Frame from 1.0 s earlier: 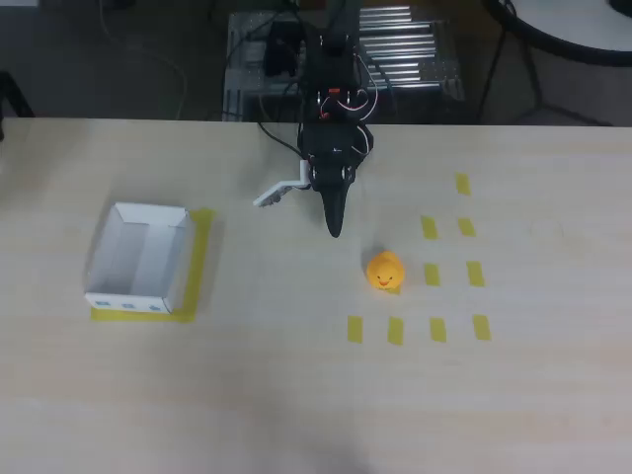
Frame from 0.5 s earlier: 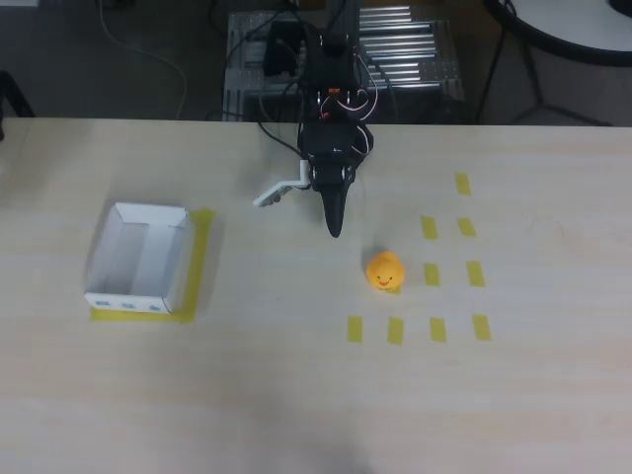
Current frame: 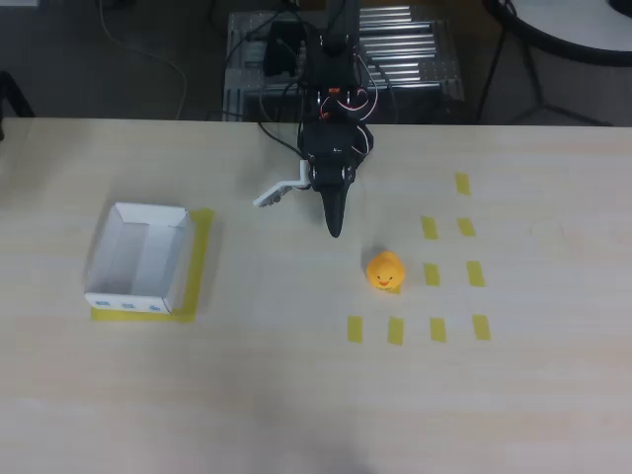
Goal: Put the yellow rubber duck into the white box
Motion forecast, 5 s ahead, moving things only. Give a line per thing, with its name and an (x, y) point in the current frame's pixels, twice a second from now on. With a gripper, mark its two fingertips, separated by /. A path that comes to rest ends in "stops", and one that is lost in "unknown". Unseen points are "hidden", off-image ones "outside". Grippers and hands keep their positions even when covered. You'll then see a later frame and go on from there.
yellow rubber duck: (385, 271) (385, 271) (385, 271) (385, 271) (385, 271) (385, 271) (385, 271) (385, 271) (385, 271) (358, 263) (255, 209)
gripper: (336, 238)/(336, 238) (336, 238)/(336, 238) (336, 238)/(336, 238) (336, 238)/(336, 238) (336, 238)/(336, 238) (334, 224)/(334, 224) (345, 224)/(378, 254) (364, 233)/(411, 270) (369, 252)/(412, 289) (373, 268)/(382, 277) (254, 211)/(254, 213)

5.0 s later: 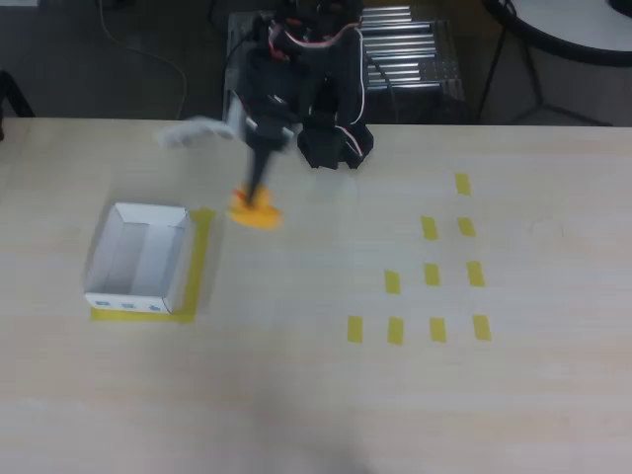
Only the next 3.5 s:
yellow rubber duck: (255, 209) (168, 218) (133, 235) (132, 258) stops
gripper: (254, 211)/(254, 213) (162, 202)/(154, 205) (130, 234)/(122, 239) (131, 238)/(107, 256) (125, 204)/(120, 204) (328, 203)/(328, 203) (331, 233)/(331, 233) (331, 233)/(331, 233)

